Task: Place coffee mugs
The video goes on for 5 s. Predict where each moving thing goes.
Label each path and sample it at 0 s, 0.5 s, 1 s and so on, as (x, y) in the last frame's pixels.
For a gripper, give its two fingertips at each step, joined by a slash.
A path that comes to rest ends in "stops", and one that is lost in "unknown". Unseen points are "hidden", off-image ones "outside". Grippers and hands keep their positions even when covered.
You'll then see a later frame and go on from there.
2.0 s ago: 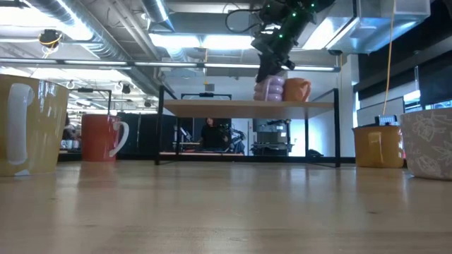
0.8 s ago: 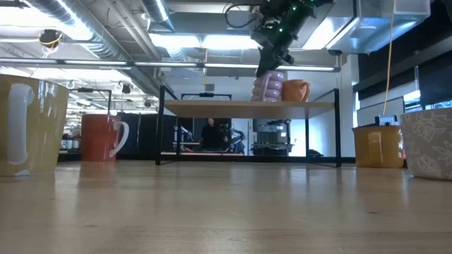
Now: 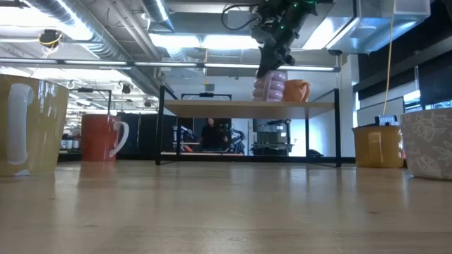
robot's right gripper: (259, 77)/(259, 78) (258, 77)/(261, 79) (255, 75)/(259, 78) (257, 76)/(262, 78) (253, 68)/(258, 69) (280, 60)/(285, 62) (290, 76)/(295, 79) (293, 88)/(293, 88) (296, 88)/(296, 88) (297, 88)/(297, 88) (295, 74)/(295, 74)

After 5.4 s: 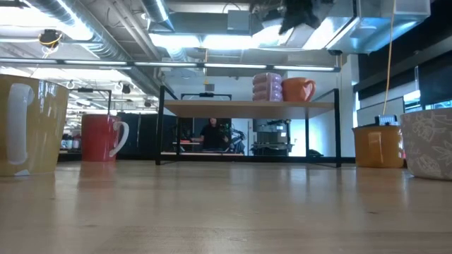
yellow mug with white handle: (28, 126) (28, 126) (28, 126) (28, 126) (28, 126) (28, 126) (26, 123) (21, 121) (16, 126) (16, 126) (38, 115)
robot's left gripper: outside outside outside outside (184, 1)/outside outside (52, 54)/(62, 44) (8, 104)/(18, 102) (25, 78)/(35, 72) (9, 93)/(8, 91) (23, 111)/(22, 110)
robot's right gripper: (278, 32)/(278, 32) outside (291, 14)/(291, 14) (354, 31)/(354, 32) (393, 54)/(392, 58) (377, 46)/(373, 55) (359, 37)/(355, 47) (358, 37)/(355, 47) (355, 35)/(352, 45) (350, 36)/(348, 46) (348, 40)/(346, 49)

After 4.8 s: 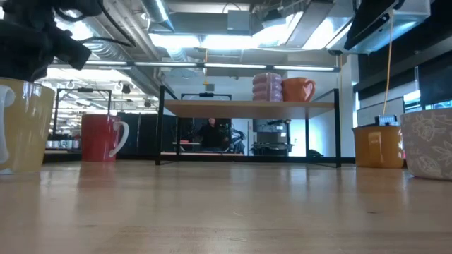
yellow mug with white handle: (16, 126) (71, 100) (127, 74) (179, 62) (230, 52) (252, 47) (254, 49) (246, 45) (236, 51) (230, 71) (232, 74)
robot's left gripper: (16, 109)/(15, 107) (47, 108)/(46, 108) (120, 74)/(120, 73) (214, 44)/(214, 43) (234, 46)/(234, 46) (237, 47)/(237, 46) (231, 36)/(234, 31) outside outside outside outside
robot's right gripper: (349, 39)/(347, 49) (344, 41)/(343, 51) (323, 34)/(317, 54) (287, 6)/(277, 30) (277, 24)/(268, 44) (264, 25)/(262, 30) (259, 27)/(259, 27) outside (224, 20)/(224, 20) (214, 48)/(214, 49) (218, 60)/(218, 60)

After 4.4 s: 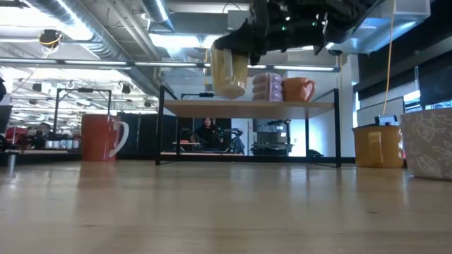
yellow mug with white handle: (230, 70) (232, 74) stops
robot's left gripper: outside outside outside outside outside (212, 13)/(214, 9) (226, 54)/(234, 48) (232, 71)/(241, 67) (244, 67)/(251, 63) (247, 66)/(247, 66) (246, 56)/(247, 55)
robot's right gripper: (215, 44)/(215, 44) (217, 57)/(217, 58) (221, 70)/(223, 72) (224, 68)/(228, 73) (245, 52)/(247, 59) (295, 19)/(294, 28) (319, 22)/(316, 30) (326, 33)/(323, 40) stops

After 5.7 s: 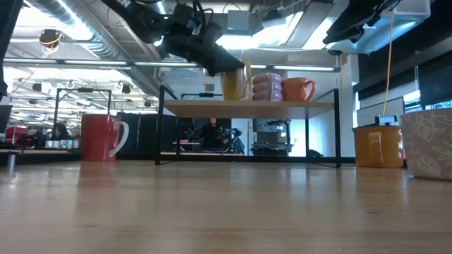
robot's left gripper: (243, 64)/(243, 63) (241, 73)/(241, 72) (240, 73)/(240, 73) (241, 76)/(242, 74) (242, 78)/(243, 76) (240, 79)/(241, 77) (239, 81)/(241, 80) (235, 79)/(238, 78) (223, 66)/(226, 64) (215, 13)/(217, 4) (164, 9)/outside
robot's right gripper: (327, 34)/(324, 42) (326, 34)/(324, 42) (326, 35)/(324, 43) (326, 35)/(324, 43) (326, 35)/(324, 43) (326, 34)/(324, 42) (326, 34)/(324, 42) (327, 33)/(324, 41) (327, 32)/(325, 40) (325, 20)/(321, 31) (310, 8)/(306, 23)

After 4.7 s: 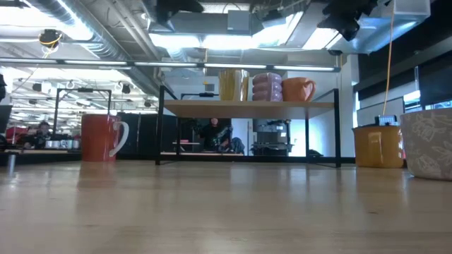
teal mug with white handle: hidden hidden hidden hidden hidden (34, 118) (72, 123) (121, 129) (144, 131) stops
robot's left gripper: (202, 11)/outside outside outside outside outside (12, 111)/(7, 111) (124, 121)/(119, 121) (162, 116)/(151, 118) (194, 76)/(186, 78) (173, 10)/(172, 1) (142, 20)/(146, 8)
robot's right gripper: (323, 12)/(319, 24) (295, 4)/(292, 20) outside/(288, 18) (289, 11)/(287, 31) (287, 12)/(286, 32) (285, 14)/(284, 33) (282, 20)/(282, 37) (280, 24)/(280, 40) (284, 30)/(284, 45) (303, 38)/(299, 51) (322, 21)/(313, 31)

